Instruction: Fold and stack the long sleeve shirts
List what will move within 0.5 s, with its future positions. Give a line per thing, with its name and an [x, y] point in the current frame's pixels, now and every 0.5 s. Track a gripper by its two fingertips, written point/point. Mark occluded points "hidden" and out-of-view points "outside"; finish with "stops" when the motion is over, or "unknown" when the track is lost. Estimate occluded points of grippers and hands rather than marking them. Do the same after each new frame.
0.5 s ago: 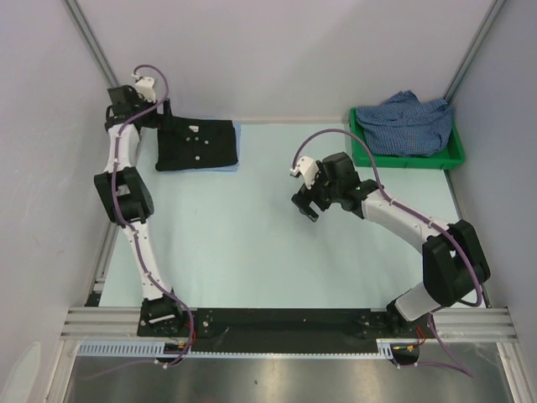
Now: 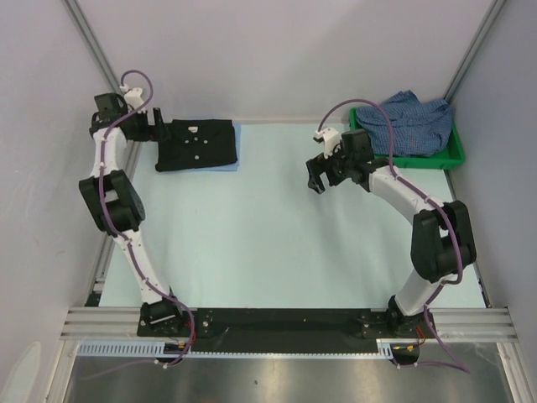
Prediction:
robot's left gripper: [148, 134]/[170, 135] [166, 152]/[186, 151]

